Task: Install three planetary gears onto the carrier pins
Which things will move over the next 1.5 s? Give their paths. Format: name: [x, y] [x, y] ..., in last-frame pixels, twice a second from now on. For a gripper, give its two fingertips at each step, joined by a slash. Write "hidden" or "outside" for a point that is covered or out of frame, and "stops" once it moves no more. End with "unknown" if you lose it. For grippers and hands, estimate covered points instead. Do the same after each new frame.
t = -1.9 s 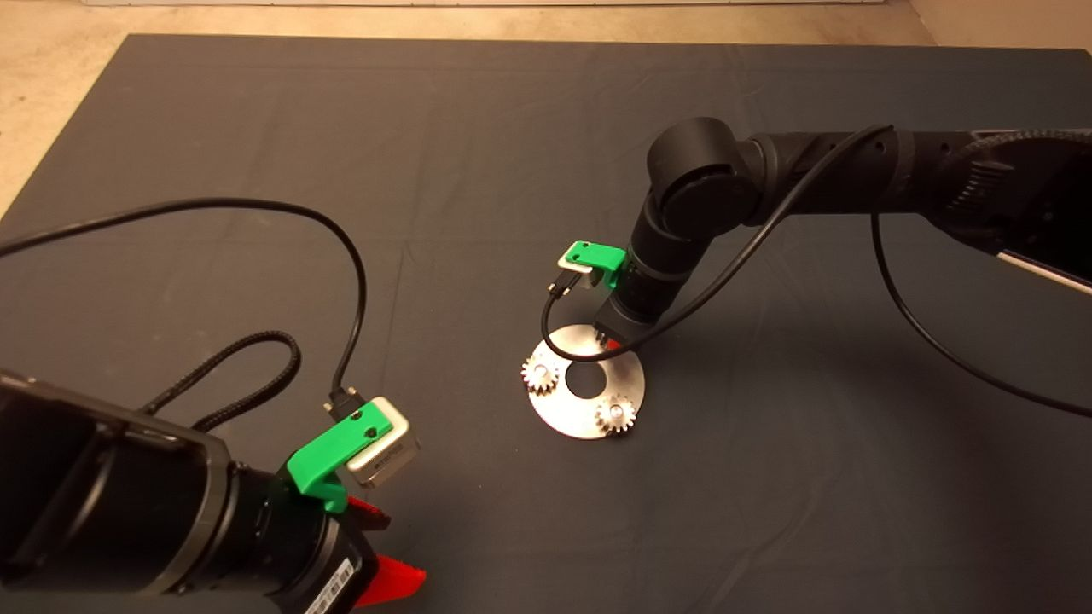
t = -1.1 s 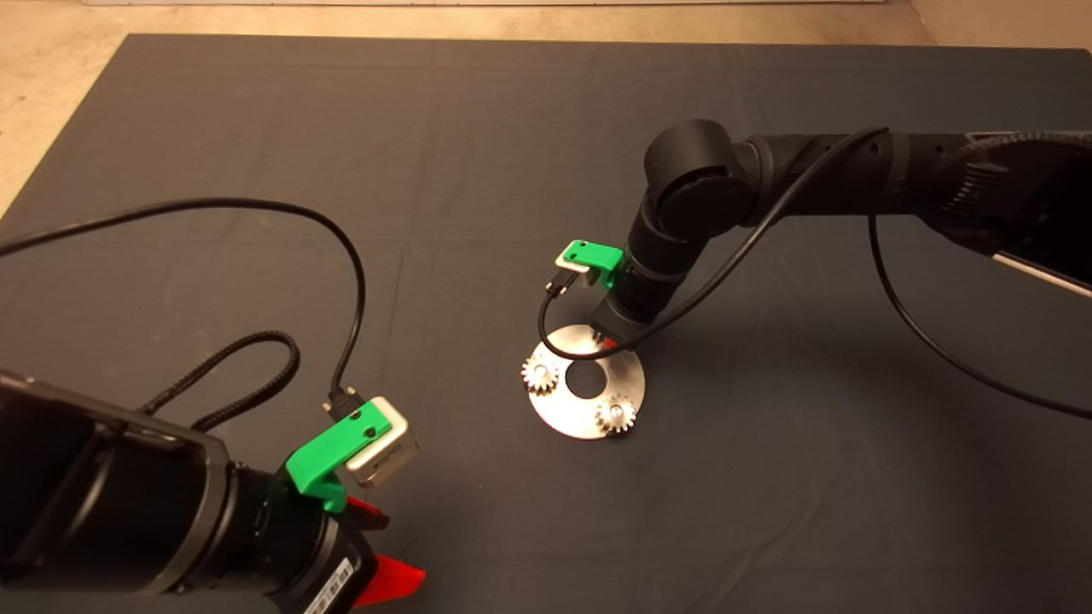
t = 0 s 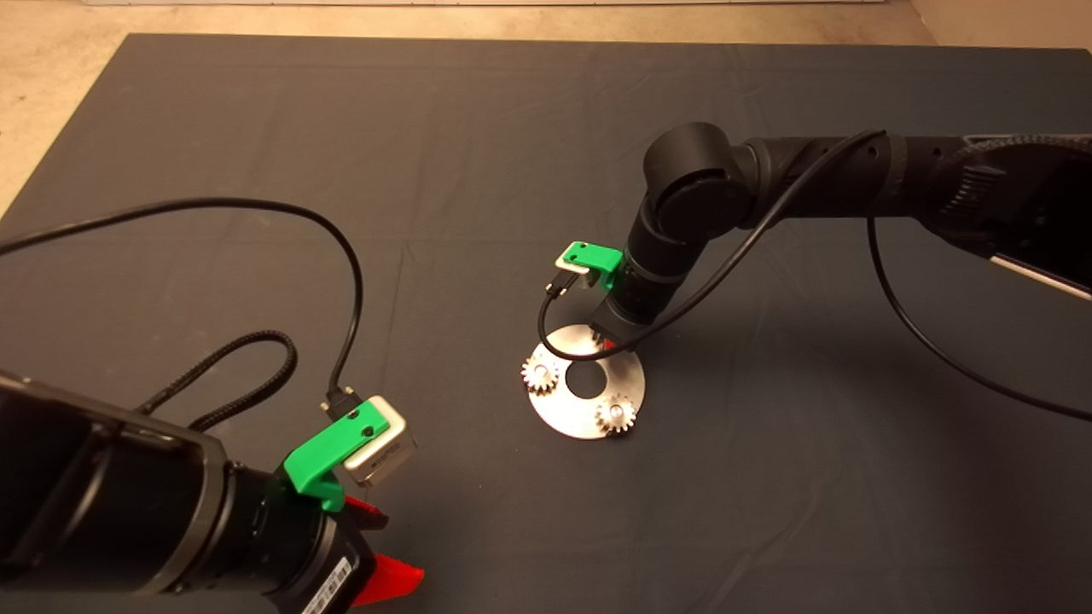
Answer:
robot's right gripper: [611, 347]/[623, 331] [610, 348]/[623, 330] [606, 351]/[625, 326] [645, 361]/[664, 331]

